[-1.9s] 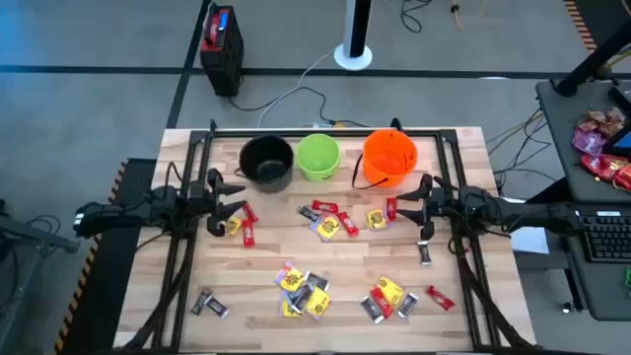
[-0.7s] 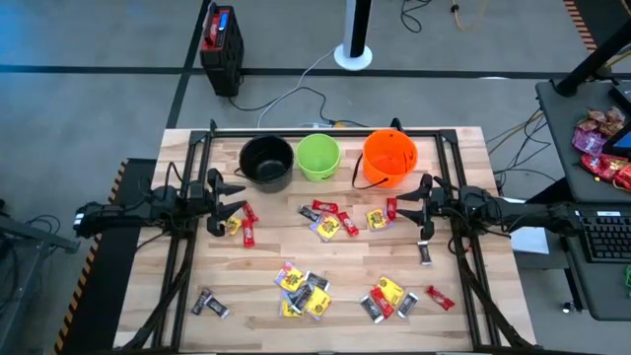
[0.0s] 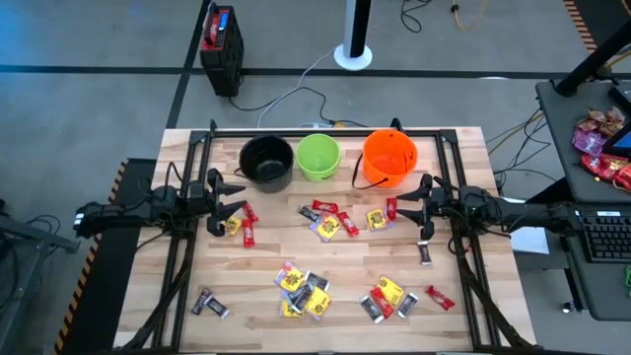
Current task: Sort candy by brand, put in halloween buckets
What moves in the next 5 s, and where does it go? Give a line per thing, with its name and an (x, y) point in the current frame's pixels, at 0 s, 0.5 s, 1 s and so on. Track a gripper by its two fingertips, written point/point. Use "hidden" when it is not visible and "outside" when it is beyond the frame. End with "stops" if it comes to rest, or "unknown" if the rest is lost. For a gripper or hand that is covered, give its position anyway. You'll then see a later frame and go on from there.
red KitKat bar: (348, 224) (348, 224) (348, 224) (348, 224) (348, 224) (348, 224) (348, 224) (348, 224) (348, 224) (346, 221) (336, 209)
robot's left gripper: (246, 190)/(247, 202) (246, 190)/(247, 202) (246, 190)/(246, 202) (239, 182)/(234, 186) (234, 179)/(234, 185) (234, 184)/(239, 193) (239, 188)/(245, 195) (241, 181)/(247, 189) stops
robot's right gripper: (393, 212)/(393, 201) (397, 208)/(395, 199) (394, 181)/(399, 178) (384, 179)/(394, 173) (369, 194)/(377, 185) (359, 212)/(367, 203) (355, 224)/(363, 216) (346, 231)/(353, 223) (345, 232)/(355, 220) (351, 236)/(356, 229) (353, 233)/(354, 232)

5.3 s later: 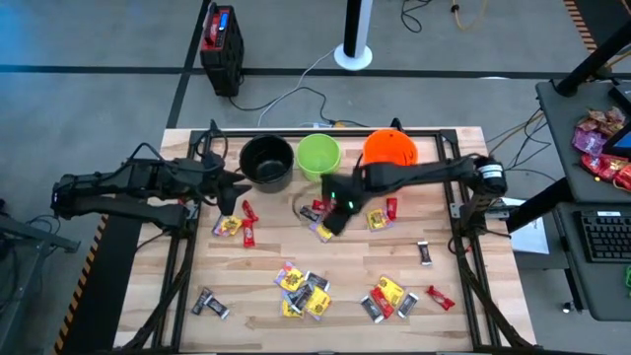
red KitKat bar: (330, 202) (315, 134) (308, 167) stops
yellow candy packet: (230, 226) (230, 226) (230, 226) (230, 226) hidden hidden (230, 226) hidden hidden (260, 163) (270, 164)
robot's left gripper: (247, 178)/(252, 187) (248, 179)/(254, 187) (248, 182)/(253, 188) (249, 215)/(257, 216) (244, 240)/(256, 240) (223, 225)/(233, 230) (226, 224)/(235, 230) (235, 228)/(236, 228) (239, 213)/(239, 213) (255, 150)/(255, 150) (261, 149)/(265, 153)
robot's right gripper: (334, 213)/(335, 212) (315, 149)/(318, 148) (315, 146)/(324, 140) (331, 149)/(339, 138) (352, 149)/(359, 137) (350, 154)/(358, 142) (348, 154)/(357, 144) (348, 154)/(357, 144) (349, 154)/(357, 144) (349, 154)/(357, 144) (355, 161)/(364, 151)

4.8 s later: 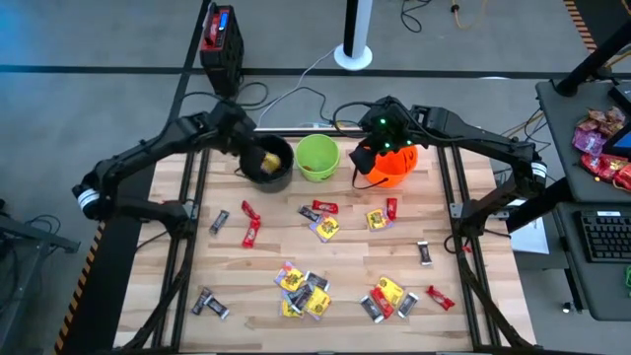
red KitKat bar: (391, 208) (391, 208) (391, 208) (392, 209) (394, 210) (396, 210) hidden (326, 118) (320, 128) (315, 135) (313, 133)
robot's left gripper: (260, 149)/(262, 151) (264, 150)/(268, 154) (268, 164)/(272, 168) (268, 163)/(272, 168) (268, 162)/(271, 166) (267, 160)/(271, 164) (266, 159)/(270, 164) (265, 134)/(267, 140) (266, 119)/(268, 121) (265, 121)/(268, 123) (259, 117)/(262, 119)
robot's right gripper: (350, 155)/(359, 146) (374, 189)/(383, 180) (392, 216)/(404, 208) (388, 208)/(400, 204) (388, 210)/(400, 206) (396, 218)/(397, 218) (402, 222)/(403, 222) (343, 149)/(344, 148) (312, 133)/(312, 132) (320, 138)/(320, 137) (312, 139)/(312, 138)

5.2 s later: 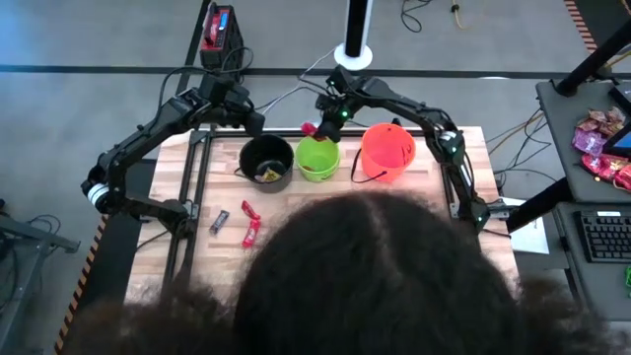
red KitKat bar: (313, 132) (314, 133) (315, 165) stops
robot's left gripper: (260, 118)/(263, 120) (256, 125)/(259, 126) (254, 128)/(257, 130) (249, 189)/(251, 192) (235, 218)/(238, 219) (220, 213)/(224, 215) (218, 212)/(226, 218) (218, 216)/(225, 222) (222, 221)/(225, 224) (227, 221)/(228, 222) (232, 223)/(232, 223)
robot's right gripper: (313, 137)/(313, 136) (315, 140)/(315, 139) (316, 151)/(317, 147) (322, 153)/(324, 147) (329, 183)/(332, 174) stops

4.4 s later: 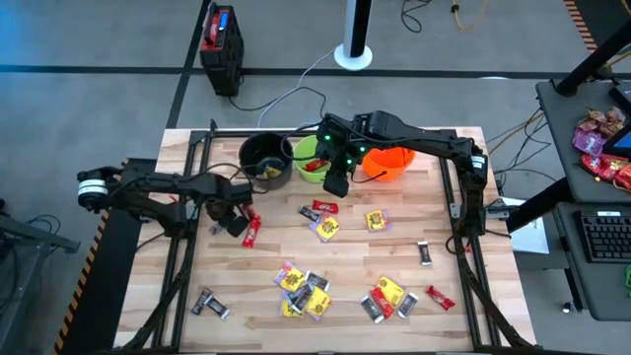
dark Hershey's bar: (221, 225) hidden hidden hidden hidden hidden (271, 172) (275, 172) (282, 170) hidden hidden
robot's left gripper: (225, 221)/(226, 222) (231, 222)/(231, 223) (232, 222)/(233, 223) (232, 225)/(240, 230) (229, 228)/(232, 230) (228, 231)/(228, 231) (260, 176)/(260, 176) (272, 172)/(272, 172) (275, 173)/(276, 175) (271, 169)/(277, 179) (270, 162)/(276, 170)
robot's right gripper: (326, 185)/(329, 174) (327, 185)/(329, 174) (328, 189)/(331, 178) (328, 191)/(331, 180) (328, 191)/(331, 180) (328, 191)/(330, 180) (285, 195)/(286, 182) (273, 169)/(277, 156) (274, 169)/(275, 168) (329, 145)/(329, 145) (384, 138)/(390, 134)

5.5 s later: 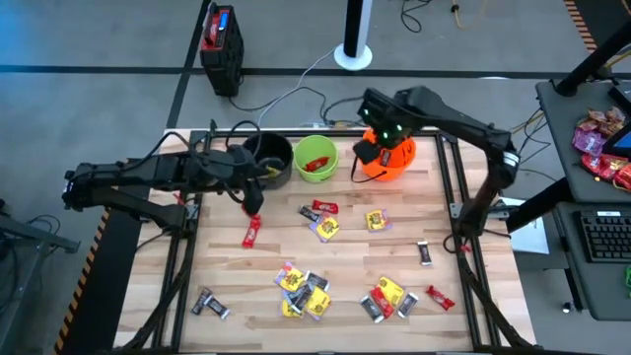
robot's left gripper: (271, 173)/(275, 182) (273, 179)/(276, 187) (275, 184)/(277, 192) (265, 146)/(269, 153) (251, 110)/(257, 115) (247, 103)/(254, 107) (247, 100)/(253, 104) (248, 107)/(254, 111) (250, 126)/(255, 131) (254, 130)/(258, 135) (255, 129)/(260, 134)
robot's right gripper: (368, 158)/(380, 150) (384, 213)/(397, 204) (379, 228)/(391, 221) (363, 143)/(375, 138) (382, 142)/(393, 137) (381, 148)/(392, 143) (382, 151)/(392, 145) (380, 149)/(390, 143) (379, 151)/(390, 146) (391, 224)/(401, 215) (383, 224)/(393, 218)

